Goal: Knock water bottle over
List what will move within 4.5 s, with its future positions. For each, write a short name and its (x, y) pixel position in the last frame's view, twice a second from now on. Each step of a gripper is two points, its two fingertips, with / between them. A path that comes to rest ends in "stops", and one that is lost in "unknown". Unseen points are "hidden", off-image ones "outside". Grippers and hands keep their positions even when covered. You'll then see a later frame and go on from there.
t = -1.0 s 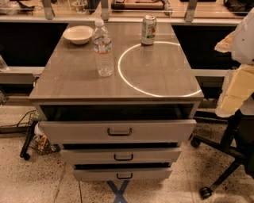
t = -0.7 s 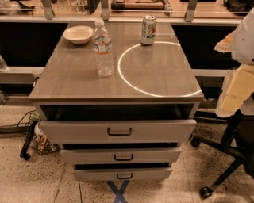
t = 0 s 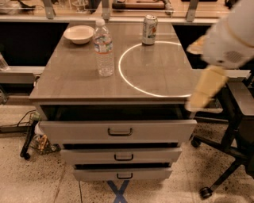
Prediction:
clear plastic water bottle: (103, 49) (103, 49) (103, 49) (103, 49) (103, 49) (98, 47) (94, 49) (90, 52) (84, 56) (77, 59)
robot gripper with yellow fingers: (192, 109)/(189, 104) (153, 89)/(151, 84) (139, 80)/(138, 77) (129, 76)/(128, 73) (107, 65)/(106, 62) (94, 54)/(93, 51) (91, 49)/(90, 46) (92, 47)/(91, 44) (108, 47)/(107, 44) (145, 36)/(145, 33)

